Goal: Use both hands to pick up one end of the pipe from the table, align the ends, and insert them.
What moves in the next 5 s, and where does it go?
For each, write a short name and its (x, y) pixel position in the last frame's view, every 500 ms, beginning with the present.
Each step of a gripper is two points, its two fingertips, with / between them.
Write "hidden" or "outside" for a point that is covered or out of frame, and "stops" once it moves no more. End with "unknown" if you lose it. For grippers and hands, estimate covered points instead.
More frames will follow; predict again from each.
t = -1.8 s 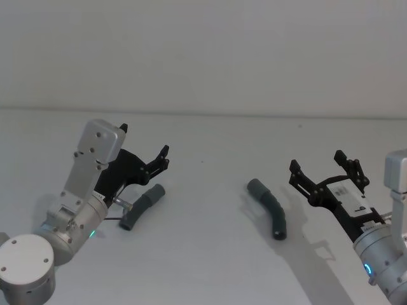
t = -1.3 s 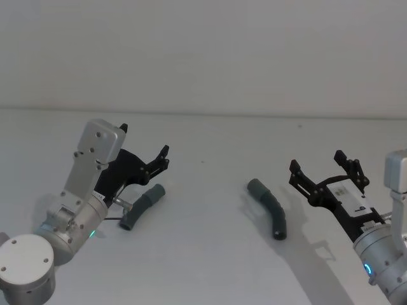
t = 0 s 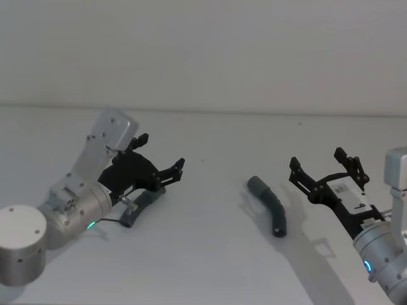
robot's left gripper: (147, 137)/(181, 162) (150, 151)/(180, 178) (140, 157)/(169, 184) (132, 166)/(161, 192) (128, 174)/(157, 198) (131, 177)/(160, 200) (135, 177)/(163, 200) (137, 180)/(166, 202) (139, 183)/(164, 202) (145, 187)/(158, 196) (146, 187)/(156, 195)
robot's right gripper: (295, 166)/(338, 156) (295, 166)/(338, 156) (295, 166)/(338, 156) (295, 166)/(338, 156) (295, 166)/(338, 156) (295, 166)/(338, 156) (295, 166)/(338, 156) (295, 166)/(338, 156) (295, 166)/(338, 156) (295, 166)/(338, 156) (288, 167)/(329, 153)

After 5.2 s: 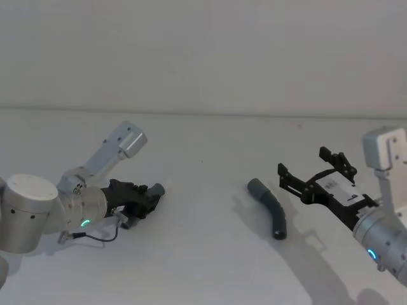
robot's right gripper: (283, 169)/(323, 153) (273, 184)/(308, 163) (267, 192)/(300, 170) (260, 196)/(291, 177) (257, 199)/(288, 182) (256, 206)/(287, 189) (255, 212)/(286, 195) (257, 215)/(288, 198) (259, 215)/(289, 200) (265, 212)/(282, 203) (270, 210)/(279, 206)

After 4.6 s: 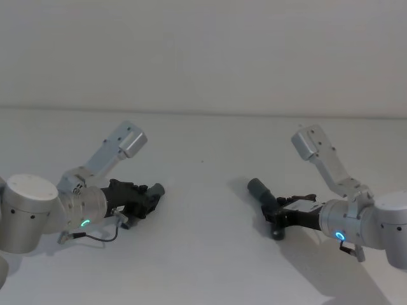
gray hose with white connector: (145, 203) (145, 203) (150, 192) (156, 181) (158, 174) (157, 177) (160, 181) (160, 184) (159, 187) (158, 189) (162, 191)
gray curved hose: (270, 207) (269, 208) (272, 196) (275, 185) (275, 180) (267, 193) (255, 208) (249, 210) (248, 207) (247, 205) (247, 202)
robot's left gripper: (146, 187)/(156, 195) (146, 187)/(156, 195) (150, 185)/(160, 194) (164, 165)/(172, 176) (164, 159)/(171, 171) (164, 162)/(169, 176) (168, 169)/(171, 184) (168, 175)/(171, 190) (166, 176)/(168, 192) (168, 178)/(169, 194) (171, 179)/(173, 195)
robot's right gripper: (268, 211)/(281, 204) (270, 210)/(279, 206) (269, 206)/(278, 201) (274, 188)/(282, 183) (279, 182)/(287, 174) (271, 196)/(277, 186) (258, 214)/(262, 202) (253, 218)/(256, 205) (251, 217)/(254, 205) (251, 210)/(254, 198) (250, 206)/(254, 194)

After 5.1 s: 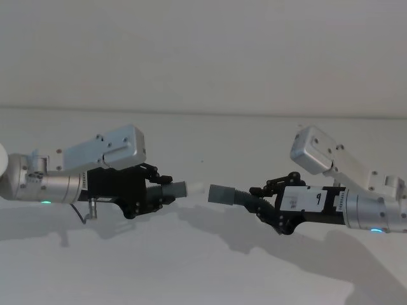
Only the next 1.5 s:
gray hose with white connector: (163, 192) (165, 191) (167, 191) (171, 191)
robot's right gripper: (250, 205)/(254, 194) (250, 204)/(254, 193) (251, 201)/(254, 190) (249, 197)/(253, 185)

